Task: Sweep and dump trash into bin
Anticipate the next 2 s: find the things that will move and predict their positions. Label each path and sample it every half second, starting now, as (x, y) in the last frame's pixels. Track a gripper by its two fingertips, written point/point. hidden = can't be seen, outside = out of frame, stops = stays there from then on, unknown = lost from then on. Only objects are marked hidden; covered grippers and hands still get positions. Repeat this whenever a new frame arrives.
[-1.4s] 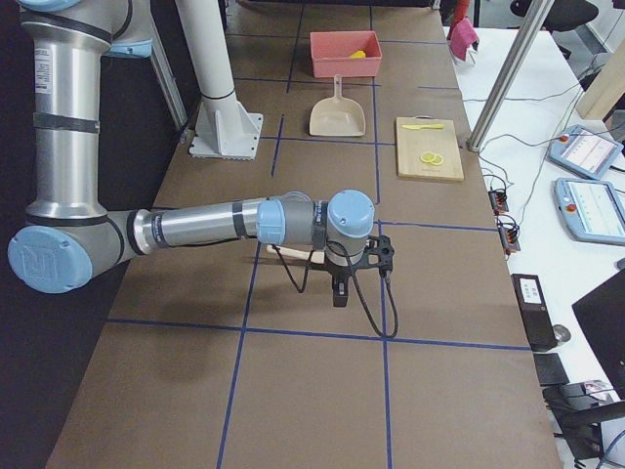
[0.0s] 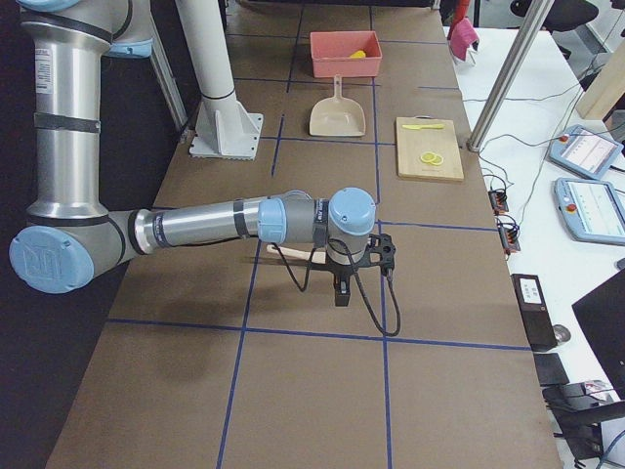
robot's right gripper: (338, 266)/(340, 299) (337, 267)/(338, 301) (334, 275)/(334, 308) (333, 293)/(331, 328) (334, 295)/(332, 329)

